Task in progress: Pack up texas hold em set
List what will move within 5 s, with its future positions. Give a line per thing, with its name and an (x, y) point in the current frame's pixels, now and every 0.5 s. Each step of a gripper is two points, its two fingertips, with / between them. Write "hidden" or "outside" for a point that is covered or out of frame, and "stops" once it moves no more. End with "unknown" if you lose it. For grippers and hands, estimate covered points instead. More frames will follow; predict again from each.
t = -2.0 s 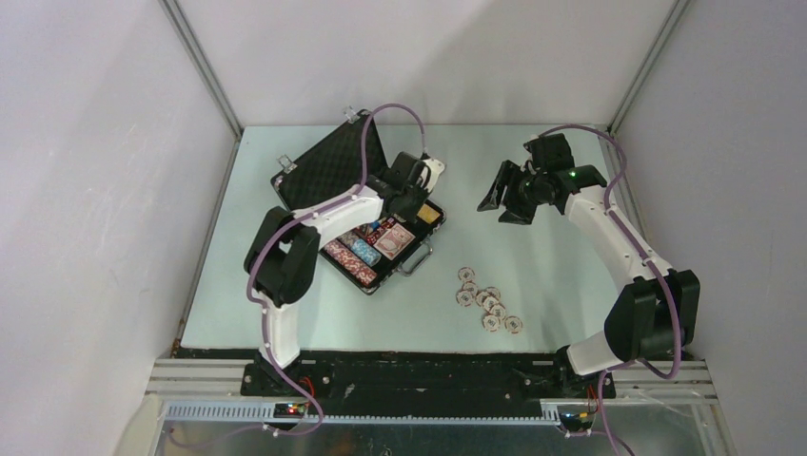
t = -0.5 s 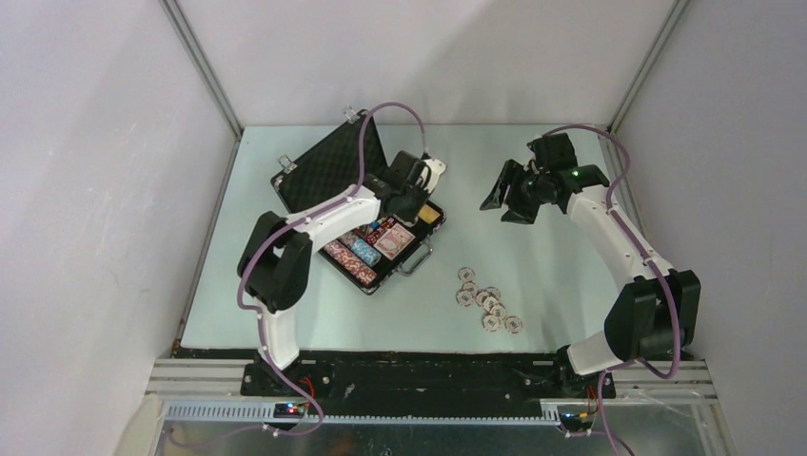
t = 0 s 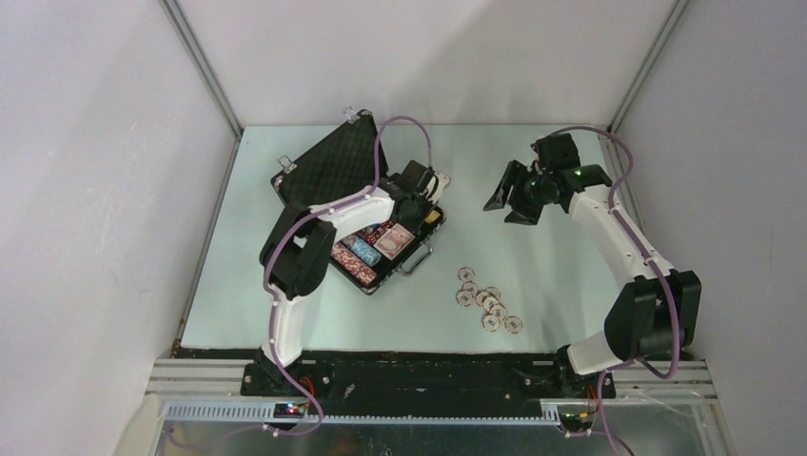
robot's left gripper: (417, 228)/(417, 228) (412, 217)/(412, 217) (413, 217)/(421, 222) (411, 215)/(420, 220) (397, 225)/(426, 241) (416, 249)/(442, 269) (411, 256)/(437, 275) (401, 254)/(429, 271) (398, 252)/(427, 269) (406, 257)/(434, 274) (406, 259)/(434, 275)
robot's right gripper: (486, 208)/(505, 218) (487, 208)/(506, 219) (488, 213)/(513, 225) (481, 247)/(518, 255) (494, 305)/(531, 317) (489, 318)/(522, 333) (479, 319)/(515, 330) (463, 302)/(497, 312) (474, 289)/(510, 299) (490, 321)/(525, 334) (469, 321)/(505, 330)

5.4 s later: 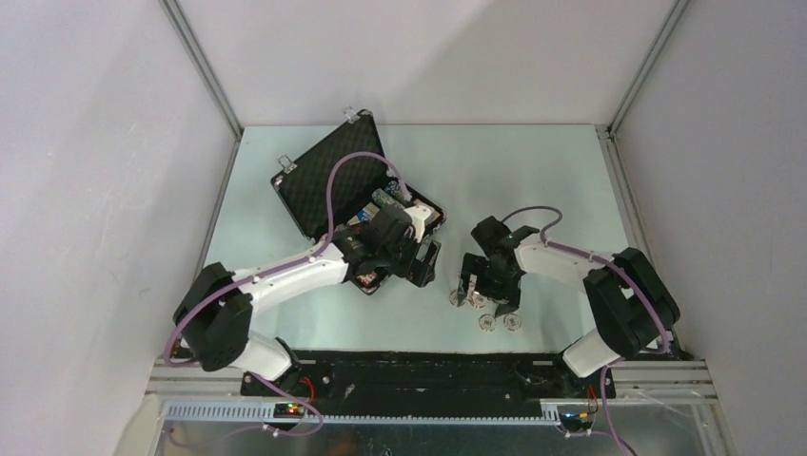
white poker chip: (487, 322) (487, 322) (486, 322) (485, 320) (482, 312) (482, 306) stops
white poker chip: (477, 299) (479, 299) (479, 299) (478, 298) (476, 294) (474, 290) (473, 285) stops
white poker chip: hidden (475, 291) (475, 291) (475, 291) hidden hidden hidden (483, 281) stops
robot's right gripper: (460, 303)/(495, 314) (460, 287)/(491, 307) (461, 289)/(486, 315) (464, 285)/(486, 313) (462, 281)/(482, 306) (468, 286)/(480, 300) (463, 277)/(479, 295) (461, 269)/(487, 293) (462, 264)/(486, 284) (458, 269)/(483, 287) (457, 275)/(481, 291)

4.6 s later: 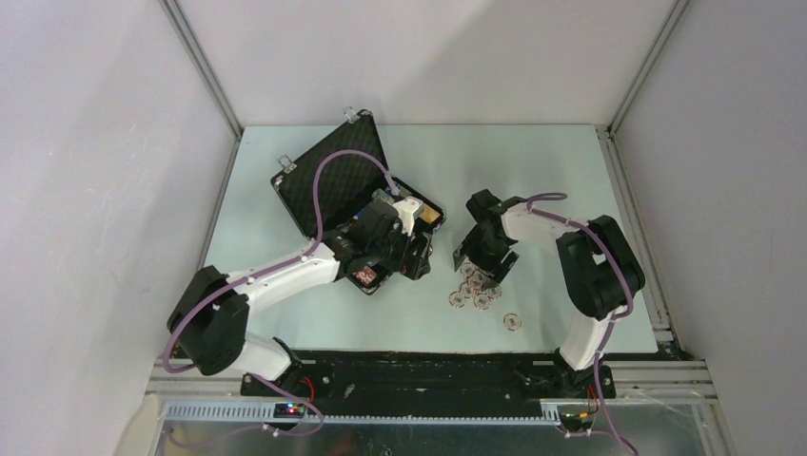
white poker chip: (467, 290) (467, 290) (467, 290) (466, 289) (467, 287) (465, 278) (458, 262) (453, 249) (450, 240) stops
robot's left gripper: (401, 254)/(428, 268) (401, 254)/(428, 268) (401, 254)/(428, 268) (400, 254)/(428, 268) (399, 253)/(427, 267) (405, 253)/(432, 267) (429, 253)/(450, 261) (436, 247)/(453, 249) (443, 249)/(455, 249) (446, 243)/(454, 242) (449, 236)/(449, 236)
robot's right gripper: (458, 270)/(482, 288) (457, 279)/(479, 294) (460, 288)/(481, 303) (460, 285)/(478, 298) (463, 284)/(475, 292) (462, 275)/(474, 283) (454, 257)/(463, 268) (448, 243)/(457, 256) (445, 234)/(452, 247) (441, 233)/(448, 247) (440, 229)/(448, 246)

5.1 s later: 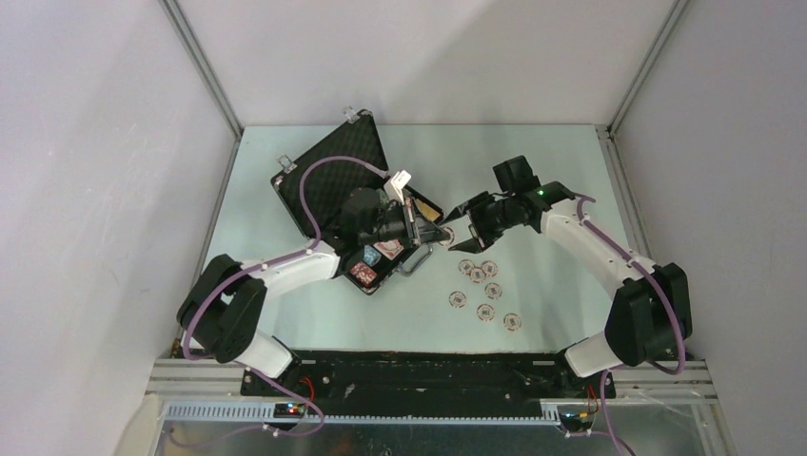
white poker chip: (445, 236) hidden hidden hidden hidden hidden (407, 218) stops
robot's left gripper: (449, 236)/(449, 236) (438, 228)/(438, 228) (419, 218)/(419, 218) (412, 221)/(412, 221) (405, 215)/(412, 219) (403, 211)/(412, 216) (371, 191)/(406, 201) (329, 212)/(366, 210) (331, 220)/(368, 220) (351, 222)/(386, 229) (350, 221)/(385, 231)
robot's right gripper: (439, 226)/(449, 248) (466, 211)/(483, 245) (499, 223)/(521, 254) (505, 230)/(529, 260) (505, 233)/(529, 262) (503, 235)/(530, 264) (497, 224)/(533, 242) (520, 213)/(557, 226) (497, 244)/(533, 253) (476, 262)/(509, 267) (482, 264)/(508, 272)

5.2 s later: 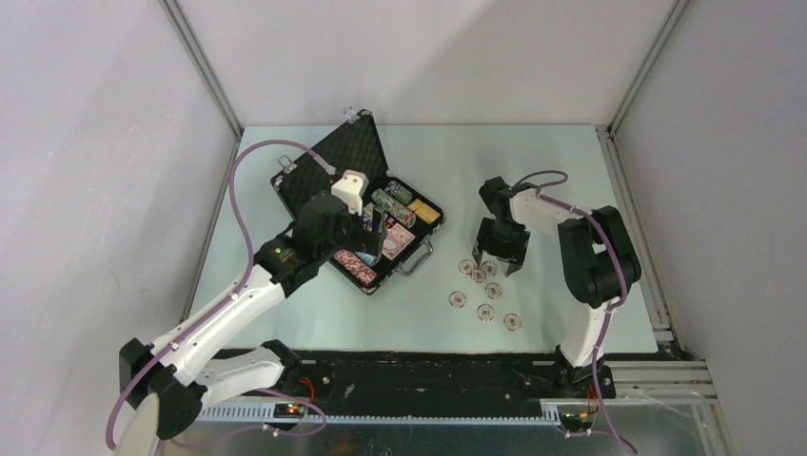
robot's left gripper: (350, 221)/(385, 231) (350, 220)/(385, 232) (353, 223)/(387, 234) (364, 225)/(397, 238) (367, 225)/(399, 238) (367, 225)/(399, 238) (370, 228)/(402, 240) (371, 229)/(402, 240) stops
robot's right gripper: (481, 266)/(507, 274) (482, 266)/(498, 272) (483, 265)/(497, 269) (478, 265)/(491, 269) (475, 270)/(488, 272) (475, 274)/(489, 276) (473, 278)/(489, 280) (470, 277)/(494, 279) (469, 277)/(488, 277) (475, 277)/(486, 277) (475, 271)/(487, 272)

